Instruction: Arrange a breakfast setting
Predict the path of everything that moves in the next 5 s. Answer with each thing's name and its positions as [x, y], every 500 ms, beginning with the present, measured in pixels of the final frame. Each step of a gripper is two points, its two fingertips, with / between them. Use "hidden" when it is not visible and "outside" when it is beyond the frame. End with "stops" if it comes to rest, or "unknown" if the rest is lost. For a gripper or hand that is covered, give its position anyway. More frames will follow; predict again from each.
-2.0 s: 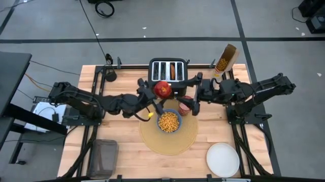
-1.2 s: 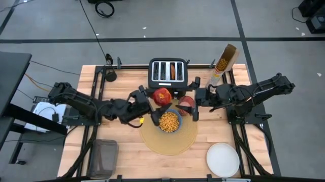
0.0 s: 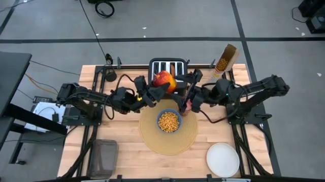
red apple: [165, 82] [164, 78] [164, 76] [164, 76] [165, 75] [169, 76] [168, 80] [168, 84] [170, 82] stops
robot's left gripper: [172, 76]/[169, 82] [171, 72]/[170, 79] [171, 72]/[171, 78] [170, 71]/[171, 78] [171, 72]/[174, 82] [160, 72]/[164, 84] [156, 73]/[158, 85] [160, 76]/[162, 83] [159, 74]/[160, 79] [162, 70]/[163, 74] [164, 71]/[164, 75]
robot's right gripper: [166, 93]/[172, 76] [162, 85]/[170, 70] [163, 83]/[169, 69] [163, 84]/[170, 70] [163, 84]/[170, 69] [167, 85]/[174, 70] [168, 92]/[174, 77] [167, 92]/[172, 77] [168, 92]/[174, 77] [169, 89]/[176, 74] [169, 89]/[175, 74]

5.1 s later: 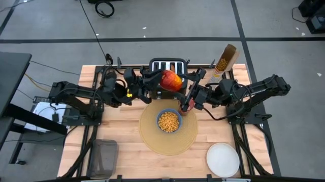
red apple: [170, 81] [171, 82] [163, 83] [155, 95] [150, 106] [150, 107] [153, 105] [153, 105] [154, 106] stops
robot's left gripper: [164, 72]/[164, 74] [166, 74]/[166, 74] [160, 73]/[160, 74] [156, 88]/[157, 88] [152, 103]/[152, 104] [150, 98]/[150, 98] [155, 100]/[155, 100] [155, 101]/[156, 102] stops
robot's right gripper: [168, 89]/[175, 74] [168, 90]/[175, 74] [174, 96]/[183, 78] [189, 96]/[200, 78] [195, 91]/[207, 74] [195, 90]/[208, 74] stops

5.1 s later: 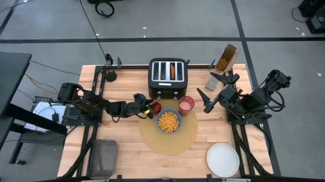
blue bowl of cereal: [169, 121] [169, 121] [169, 121] [169, 121] [169, 121] [169, 121] [169, 121] [169, 122] [170, 125] [172, 126] [173, 127]
robot's left gripper: [155, 101]/[158, 104] [153, 97]/[155, 100] [145, 93]/[146, 97] [155, 107]/[157, 113] [169, 129]/[170, 135] [171, 132]/[172, 137] [170, 131]/[170, 135] [170, 133]/[170, 134] [172, 137]/[172, 138] [174, 137]/[174, 138] [175, 136]/[175, 139]
robot's right gripper: [196, 88]/[209, 73] [196, 88]/[209, 74] [186, 108]/[192, 92] [184, 117]/[187, 101] [185, 118]/[188, 101] [184, 118]/[187, 102] [184, 119]/[186, 102] [184, 119]/[186, 102] [184, 119]/[186, 103] [185, 120]/[186, 104] [185, 122]/[186, 106]

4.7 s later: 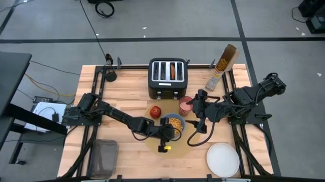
white plate: [223, 160] [223, 160] [223, 160] [223, 160] [223, 160] [223, 160] [223, 160] [223, 160] [217, 162] [203, 169] [188, 173]
robot's left gripper: [174, 136]/[174, 137] [173, 135]/[173, 140] [163, 130]/[163, 135] [154, 139]/[155, 144] [149, 144]/[150, 149] [148, 146]/[150, 150] [153, 143]/[155, 148] [154, 143]/[156, 148] [153, 144]/[155, 149] [159, 153]/[160, 159] [173, 160]/[171, 172]
robot's right gripper: [185, 121]/[186, 104] [185, 123]/[186, 106] [198, 127]/[199, 111] [193, 139]/[194, 125] [185, 143]/[187, 130] [181, 140]/[184, 127] [198, 152]/[207, 145] [206, 158]/[212, 156] [208, 162]/[208, 161] [211, 177]/[211, 176] outside

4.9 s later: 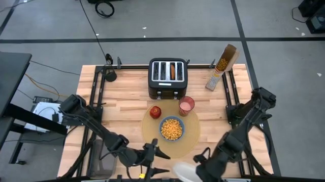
white plate: [191, 174] [177, 167] [172, 168] [157, 163] [148, 156] [149, 149] [150, 148] stops
robot's left gripper: [171, 159]/[170, 171] [172, 162]/[169, 173] [169, 169]/[169, 170] [153, 167]/[152, 168] [147, 160]/[147, 161] [150, 155]/[149, 156] [151, 153]/[151, 155] [152, 157]/[150, 162] [154, 164]/[152, 172] [152, 157]/[152, 163] [151, 159]/[151, 165]
robot's right gripper: outside [189, 179]/[189, 178] [185, 174]/[183, 172] [195, 167]/[191, 162] [194, 156]/[192, 150] [194, 156]/[193, 150] [193, 155]/[192, 149] [193, 155]/[191, 149] [193, 156]/[192, 150] [195, 157]/[194, 151] [196, 159]/[195, 153]

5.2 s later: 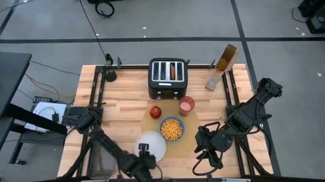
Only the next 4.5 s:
robot's left gripper: [150, 156]/[150, 162] [151, 157]/[151, 163] [150, 159]/[149, 165] [138, 135]/[140, 143] [147, 131]/[151, 141] [148, 105]/[152, 113] [134, 66]/[140, 70] [134, 64]/[138, 68] [136, 69]/[140, 73] [136, 68]/[140, 73]
robot's right gripper: [196, 159]/[195, 153] [196, 159]/[195, 153] [194, 157]/[193, 151] [186, 114]/[187, 108] [188, 87]/[191, 82] [180, 78]/[184, 72] [168, 66]/[174, 62] [168, 69]/[173, 68] [171, 73]/[175, 72] [173, 70]/[174, 70]

